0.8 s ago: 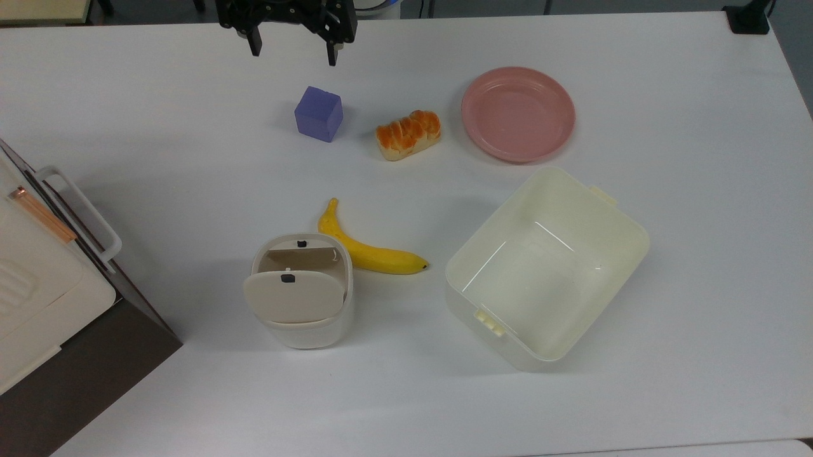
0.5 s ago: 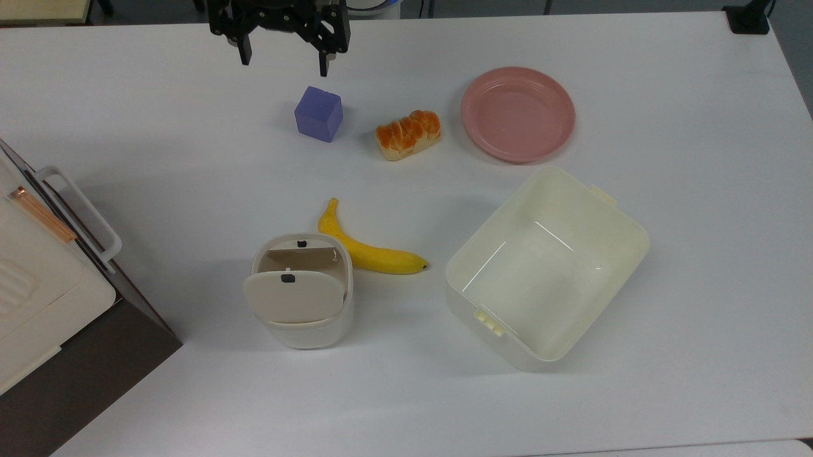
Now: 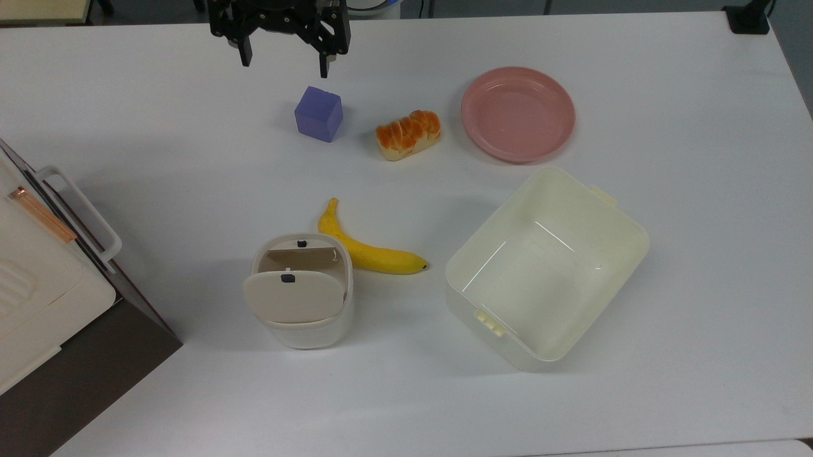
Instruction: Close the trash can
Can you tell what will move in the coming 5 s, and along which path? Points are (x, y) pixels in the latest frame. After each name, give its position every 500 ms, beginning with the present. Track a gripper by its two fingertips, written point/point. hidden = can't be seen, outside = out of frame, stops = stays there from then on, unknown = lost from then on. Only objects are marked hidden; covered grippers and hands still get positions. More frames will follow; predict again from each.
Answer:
white trash can lid: (293, 297) (293, 297) (293, 297) (293, 297) (293, 297) (293, 297) (293, 297) (293, 296) (295, 287) (298, 279) (299, 278)
gripper: (252, 64)/(323, 74) (254, 63)/(323, 73) (254, 62)/(323, 72) (258, 81)/(317, 93) (270, 151)/(271, 152) (262, 204)/(262, 205) (288, 266)/(288, 266) (287, 282)/(287, 283) (286, 282)/(286, 282) (294, 258)/(295, 259) (297, 252)/(298, 253)

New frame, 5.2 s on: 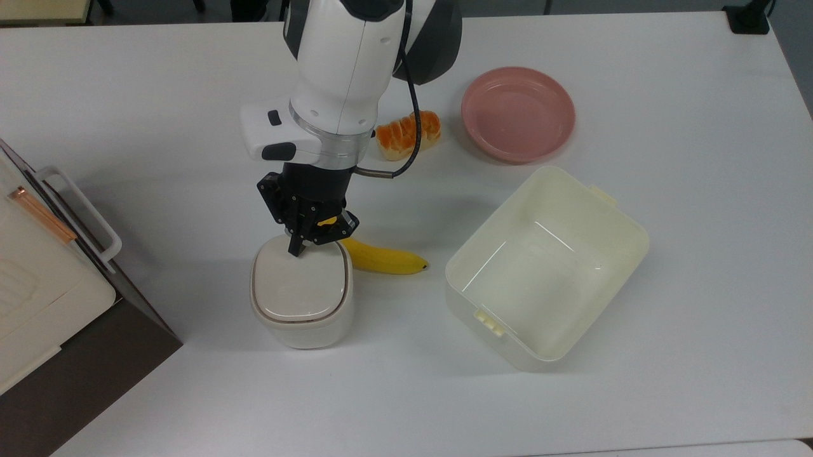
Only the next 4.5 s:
gripper: (297, 252)/(298, 252) (297, 248)/(297, 248) (292, 244)/(293, 244) (279, 193)/(280, 193) (287, 106)/(297, 109) (268, 77)/(322, 88) (259, 60)/(329, 71) (272, 62)/(342, 71) stops

